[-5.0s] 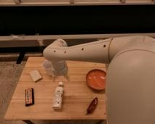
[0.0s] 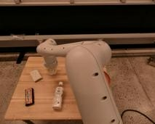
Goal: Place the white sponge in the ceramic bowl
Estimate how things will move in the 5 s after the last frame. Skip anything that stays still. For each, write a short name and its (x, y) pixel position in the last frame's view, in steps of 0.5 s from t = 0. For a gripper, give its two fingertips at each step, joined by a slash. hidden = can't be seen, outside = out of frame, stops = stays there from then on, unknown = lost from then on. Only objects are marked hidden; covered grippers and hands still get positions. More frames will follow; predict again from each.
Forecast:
robot's right gripper: (50, 73)/(56, 73) (52, 73)/(56, 73) (56, 74)/(60, 73) (57, 75)/(62, 75) (50, 73)/(65, 72) (38, 70)/(55, 67) (27, 72)/(43, 66) (22, 74)/(38, 66) (24, 74)/(38, 66) (26, 75)/(39, 68) (28, 76)/(41, 69)

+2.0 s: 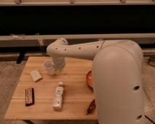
robot's right gripper: (50, 73)/(65, 72) (38, 70)/(55, 67) (27, 72)/(43, 66) (22, 74)/(38, 66) (24, 74)/(38, 66) (26, 75)/(39, 68) (28, 76)/(41, 69) (32, 76)/(39, 72) (35, 74)/(36, 73) (34, 72)/(35, 72) (31, 67)/(32, 67)

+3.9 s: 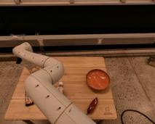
white sponge: hidden hidden hidden hidden hidden hidden hidden hidden (51, 64) (51, 64) (55, 63)
robot's right gripper: (35, 74)/(36, 73) (34, 73)/(35, 73) (31, 68)/(32, 68) (30, 63)/(31, 62) (33, 63)/(38, 60) (40, 62)/(42, 61) (48, 62)/(49, 61) (50, 61)/(52, 61) (49, 60)/(50, 60) (50, 60)/(51, 59) (51, 59)/(52, 58)

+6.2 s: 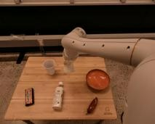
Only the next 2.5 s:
white sponge: (69, 67) (74, 69) (79, 71) (83, 73) (87, 74) (90, 76)
robot's right gripper: (67, 62)/(69, 62) (72, 62)/(73, 62) (79, 66)/(81, 65) (84, 67)/(86, 67) (88, 69)/(89, 69) (89, 70)/(91, 70)

